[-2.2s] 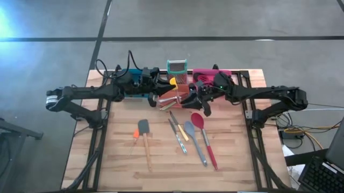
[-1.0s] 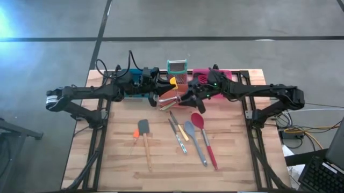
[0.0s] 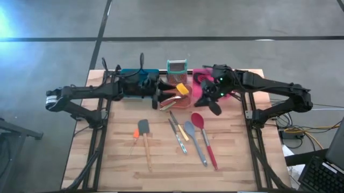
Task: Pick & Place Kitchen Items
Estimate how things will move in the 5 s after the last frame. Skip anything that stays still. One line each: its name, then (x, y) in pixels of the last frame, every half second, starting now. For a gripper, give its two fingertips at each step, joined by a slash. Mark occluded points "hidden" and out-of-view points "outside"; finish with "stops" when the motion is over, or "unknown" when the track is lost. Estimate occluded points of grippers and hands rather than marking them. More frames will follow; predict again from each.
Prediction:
yellow silicone brush with clear handle: (186, 93) (191, 98) (191, 100) (190, 99) (190, 99) (189, 99) (166, 84) (149, 77) (139, 79) stops
robot's left gripper: (175, 87)/(176, 93) (171, 88)/(172, 95) (181, 88)/(182, 96) (185, 94)/(186, 101) (187, 95)/(188, 99) (186, 96)/(186, 97) (163, 81)/(164, 82) (143, 74)/(144, 75) (136, 78)/(136, 78) (141, 80)/(141, 81) (137, 83)/(138, 83)
robot's right gripper: (195, 105)/(195, 105) (205, 108)/(205, 108) (203, 109)/(203, 109) stops

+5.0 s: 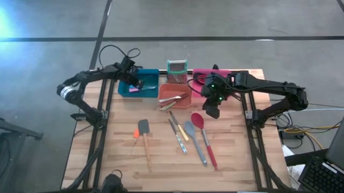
blue-grey serving spoon: (195, 141) (195, 141) (195, 141) (195, 141) (195, 141) (195, 141) (195, 141) (195, 141) (195, 141) (196, 140) (199, 128)
robot's left gripper: (137, 83)/(138, 83) (134, 82)/(138, 84) (136, 74)/(141, 76) (137, 75)/(142, 79) (143, 85)/(148, 90) (141, 83)/(147, 89) (134, 81)/(140, 87) stops
robot's right gripper: (203, 109)/(203, 108) (202, 109)/(203, 108) (202, 109)/(202, 108) (203, 118)/(203, 118) (204, 122)/(204, 122) (197, 129)/(197, 128) (194, 139)/(195, 138) (191, 141)/(195, 139) (193, 143)/(197, 141) (195, 143)/(196, 142) (195, 133)/(196, 132)

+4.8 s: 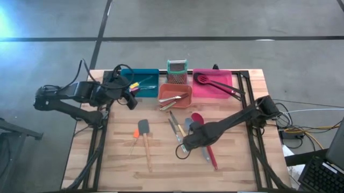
blue-grey serving spoon: (197, 137) (203, 114) (208, 102) (212, 89) (216, 79) (216, 82) (213, 83) stops
robot's right gripper: (196, 139)/(197, 139) (202, 116)/(202, 115) (214, 89)/(215, 88) (217, 78)/(217, 77) (214, 81)/(215, 80) (214, 84)/(215, 84) (212, 82)/(215, 78) (210, 78)/(214, 75) (206, 84)/(209, 82) (200, 102)/(202, 100) (185, 123)/(186, 122)

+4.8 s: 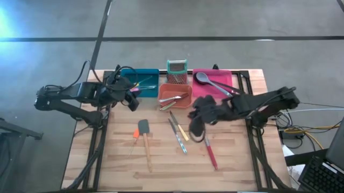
knife with blue patterned handle: (178, 137) (178, 137) (178, 137) (178, 137) (178, 137) (177, 137) (172, 138) (170, 139) (168, 140) stops
robot's left gripper: (135, 84)/(141, 91) (141, 94)/(147, 99) (167, 121)/(165, 129) (183, 133)/(178, 140) (188, 138)/(184, 145) (180, 143)/(176, 150) (171, 144)/(169, 151) (169, 131)/(173, 137) (165, 140)/(170, 142) (164, 148)/(170, 151) (161, 149)/(166, 152)
robot's right gripper: (189, 116)/(190, 114) (191, 124)/(193, 123) (213, 113)/(214, 112) (225, 102)/(227, 101) (234, 96)/(235, 95) (234, 98)/(235, 97) (234, 98)/(235, 97) (234, 98)/(235, 97) (234, 97)/(235, 96) stops

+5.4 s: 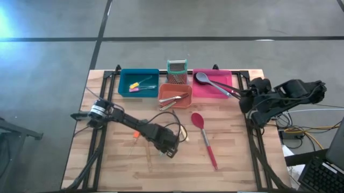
knife with blue patterned handle: (166, 138) (160, 130) (156, 116) (154, 101) (161, 99) (168, 99) stops
knife with pale yellow handle: (181, 126) (186, 123) (187, 126) (188, 129) stops
robot's left gripper: (162, 147)/(162, 148) (157, 137)/(158, 138) (146, 122)/(147, 123) (144, 105)/(144, 106) (148, 100)/(149, 101) (158, 98)/(159, 99) (158, 98)/(158, 99) (157, 96)/(159, 101) (160, 89)/(163, 96) (151, 91)/(156, 97) (144, 113)/(150, 115)
robot's right gripper: (239, 93)/(240, 92) (245, 88)/(246, 87) (246, 85)/(247, 84) (243, 86)/(245, 86) (243, 86)/(244, 86) (243, 87)/(244, 86) (244, 86)/(245, 85) (244, 86)/(245, 85) (244, 86)/(245, 85) (244, 84)/(246, 83) (260, 76)/(260, 76)

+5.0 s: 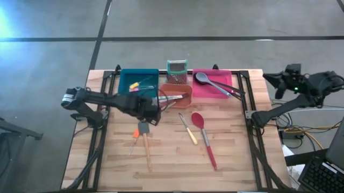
grey spatula with wooden handle: (146, 143) (146, 143) (146, 143) (146, 143) (146, 142) (146, 140) (146, 131) (141, 110) (131, 83) (132, 71) (141, 69)
robot's left gripper: (144, 113)/(150, 115) (143, 125)/(148, 127) (141, 136)/(146, 136) (143, 137)/(149, 137) (143, 136)/(146, 136) (146, 134)/(148, 134) (148, 131)/(150, 132) (142, 103)/(144, 104) (129, 75)/(130, 77) (135, 66)/(137, 67) (141, 66)/(143, 67)
robot's right gripper: (260, 76)/(260, 76) (261, 85)/(261, 85) (260, 86)/(260, 86) (260, 86)/(261, 86) (260, 86)/(260, 86) (260, 86)/(260, 86) (260, 86)/(260, 86) (260, 86)/(260, 86) (260, 86)/(260, 86) (260, 86)/(260, 86) (262, 81)/(262, 81)

